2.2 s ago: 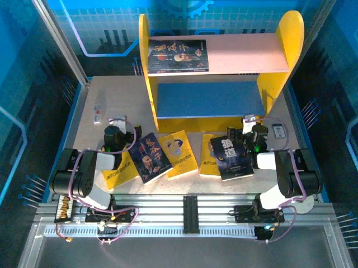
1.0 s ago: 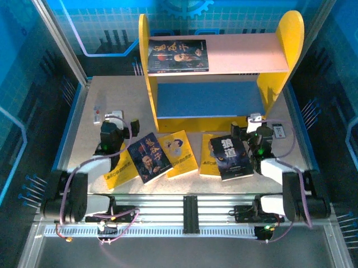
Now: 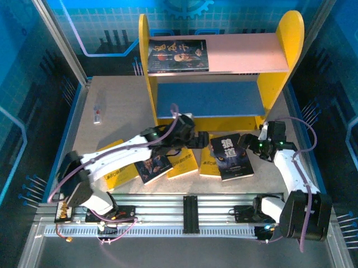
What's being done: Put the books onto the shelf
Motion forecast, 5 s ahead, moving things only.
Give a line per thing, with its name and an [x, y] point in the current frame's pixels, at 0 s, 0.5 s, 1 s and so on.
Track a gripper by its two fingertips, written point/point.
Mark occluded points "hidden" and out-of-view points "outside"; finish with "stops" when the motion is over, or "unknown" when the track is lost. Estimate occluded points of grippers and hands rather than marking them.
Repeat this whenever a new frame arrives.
black book with white title and wolf eyes: [232, 156] [232, 156] [232, 156] [227, 156] [224, 156] [225, 154] [226, 153] [224, 152] [226, 145] [235, 118] [222, 73]
robot's left gripper: [185, 139]/[205, 139] [201, 158]/[220, 158] [206, 165]/[225, 164] [208, 167]/[226, 166] [210, 166]/[228, 165] [213, 162]/[232, 159] [219, 155]/[235, 152] [217, 153]/[223, 152] [221, 151]/[223, 151] [229, 137]/[231, 137] [208, 74]/[211, 75]
robot's right gripper: [241, 142]/[254, 149] [239, 147]/[250, 153] [239, 151]/[248, 156] [234, 153]/[240, 156] [233, 153]/[238, 156] [235, 152]/[239, 155] [232, 153]/[236, 155] [231, 154]/[237, 157] [234, 153]/[241, 156] [248, 134]/[258, 139] [248, 113]/[257, 117]

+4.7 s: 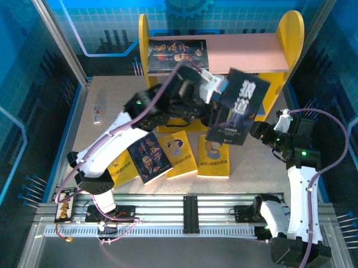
black book with white title and wolf eyes: [238, 107] [211, 50] [208, 33] [212, 29] [215, 28] [219, 27] [212, 41] [206, 54] [199, 68] [193, 76] [191, 74]
robot's left gripper: [227, 112]/[230, 113] [200, 52]/[203, 52] [203, 36]/[206, 35] [207, 37]/[209, 36] [210, 35]/[212, 34] [202, 42]/[215, 37] [151, 50]/[167, 44] [156, 66]/[172, 65] [162, 72]/[174, 73] [167, 78]/[172, 80] [169, 79]/[170, 80]
robot's right gripper: [251, 126]/[260, 132] [240, 104]/[248, 107] [221, 78]/[228, 80] [216, 65]/[221, 67] [218, 59]/[220, 61] [223, 58]/[224, 59] [229, 67]/[230, 67] [224, 82]/[224, 81] [218, 94]/[218, 93] [214, 100]/[214, 99] [214, 98]/[214, 97]

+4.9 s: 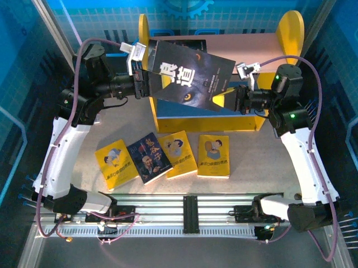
black book with white title and wolf eyes: [192, 75] [187, 68] [184, 60] [181, 59] [186, 48] [186, 45] [184, 45] [181, 45] [179, 45] stops
robot's left gripper: [169, 80]/[170, 80] [166, 73]/[167, 73] [162, 66]/[162, 66] [161, 67]/[161, 67] [146, 62]/[155, 63] [115, 77]/[131, 73] [118, 86]/[135, 81] [118, 88]/[136, 83] stops
robot's right gripper: [214, 99]/[214, 98] [216, 86]/[216, 83] [212, 80]/[212, 79] [207, 72]/[207, 72] [210, 61]/[210, 62] [210, 51]/[210, 51] [205, 55]/[206, 55] [201, 55]/[201, 56] [199, 55]/[200, 55] stops

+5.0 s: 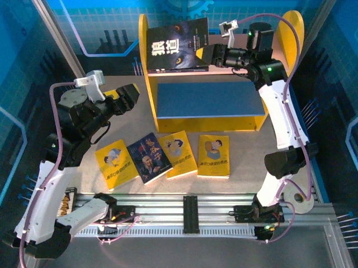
black book with white title and wolf eyes: [177, 45] [178, 50] [178, 51] [177, 53] stops
robot's left gripper: [117, 91]/[135, 86] [117, 91]/[134, 86] [116, 91]/[134, 86] [115, 92]/[133, 87] [116, 92]/[134, 87] [120, 93]/[138, 88] [122, 94]/[140, 89] [122, 94]/[140, 89] [122, 95]/[140, 91] [118, 111]/[137, 109] [119, 113]/[139, 111]
robot's right gripper: [197, 54]/[199, 54] [195, 57]/[200, 57] [193, 58]/[202, 57] [193, 58]/[206, 56] [195, 59]/[209, 57] [195, 61]/[210, 58] [194, 62]/[208, 60] [195, 63]/[209, 61] [199, 70]/[215, 64] [178, 86]/[195, 72] [175, 73]/[191, 55]

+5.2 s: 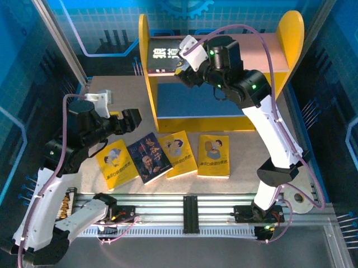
robot's right gripper: [179, 71]/[195, 52] [177, 78]/[190, 58] [176, 78]/[188, 59] [175, 77]/[187, 58] [175, 75]/[187, 56] [174, 75]/[186, 56] [176, 72]/[188, 54] [176, 71]/[188, 53] [175, 70]/[188, 52] [175, 70]/[189, 51] [208, 54]/[229, 39]

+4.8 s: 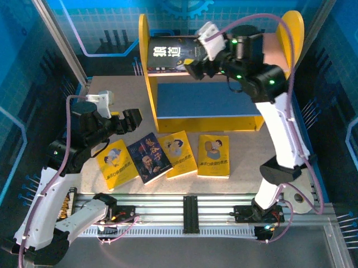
robot's right gripper: [187, 61]/[207, 41] [209, 66]/[225, 57] [208, 66]/[222, 58] [206, 68]/[218, 61] [204, 69]/[214, 62] [199, 68]/[209, 61] [198, 68]/[208, 60] [213, 64]/[225, 58] [211, 66]/[222, 59] [202, 68]/[212, 62] [200, 69]/[210, 63]

